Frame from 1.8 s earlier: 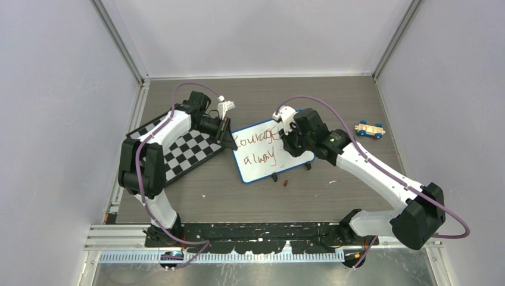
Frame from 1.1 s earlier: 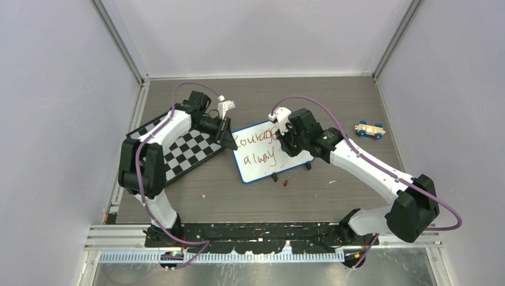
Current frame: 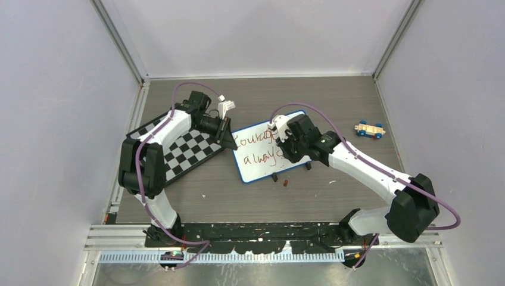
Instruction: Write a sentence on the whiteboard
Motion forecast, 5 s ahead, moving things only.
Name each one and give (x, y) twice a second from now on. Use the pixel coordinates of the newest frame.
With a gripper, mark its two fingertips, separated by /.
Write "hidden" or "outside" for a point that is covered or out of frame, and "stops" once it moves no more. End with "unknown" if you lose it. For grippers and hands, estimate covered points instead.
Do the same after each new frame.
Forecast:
white marker pen: hidden hidden hidden hidden hidden (331, 119) (334, 118) (335, 118) (329, 109) (314, 104) (295, 101)
robot's left gripper: (236, 147)/(237, 148) (236, 147)/(237, 148) (236, 147)/(237, 148) (236, 147)/(238, 148) (229, 122)/(238, 128) (274, 151)/(275, 166) (289, 173)/(286, 186) (289, 180)/(287, 187) (288, 175)/(288, 176) (252, 93)/(252, 94) (249, 100)/(249, 99)
robot's right gripper: (285, 156)/(287, 154) (283, 156)/(285, 154) (290, 156)/(291, 154) (287, 155)/(289, 153) (294, 141)/(296, 139) (328, 117)/(330, 118) (332, 116)/(334, 117) (332, 117)/(334, 118) (329, 111)/(330, 112) (297, 97)/(298, 97) (281, 96)/(281, 96)

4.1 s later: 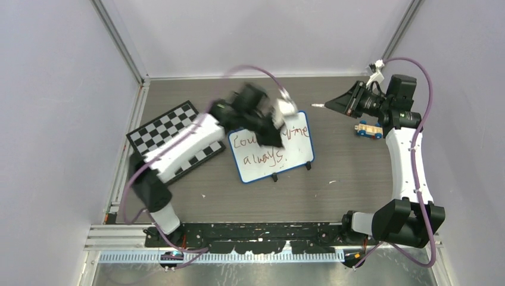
white marker pen: (327, 106) (309, 103) (290, 100) (278, 99) (276, 100) (275, 101) (276, 102) stops
robot's left gripper: (281, 144)/(282, 145) (251, 95)/(251, 95) (250, 99)/(249, 99) (251, 100)/(251, 100) stops
robot's right gripper: (326, 104)/(327, 105) (284, 99)/(285, 99) (281, 95)/(281, 96) (281, 96)/(281, 97) (280, 99)/(280, 99) (279, 99)/(279, 100) stops

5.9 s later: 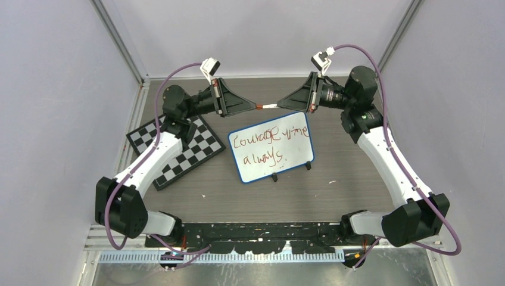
white marker pen: (273, 106) (274, 100) (272, 96) (271, 96) (241, 99) (196, 132) (202, 146) (208, 159) (211, 166) stops
red marker cap: (259, 107) (260, 101) (258, 97) (257, 98) (224, 101) (184, 132) (190, 147) (196, 163) (199, 171) stops
robot's left gripper: (256, 105)/(256, 105) (258, 100)/(258, 99) (257, 98)/(257, 98) (258, 99)/(258, 99) (225, 98)/(225, 97) (181, 131)/(182, 132) (199, 175)/(200, 176) (199, 172)/(203, 178) (192, 159)/(202, 172) (175, 114)/(193, 122) unknown
robot's right gripper: (278, 104)/(278, 104) (271, 98)/(271, 99) (267, 96)/(267, 97) (267, 97)/(267, 97) (287, 89)/(293, 92) (301, 103)/(308, 106) (300, 107)/(308, 111) (300, 107)/(308, 111) (300, 110)/(308, 113) (337, 106)/(352, 110) unknown

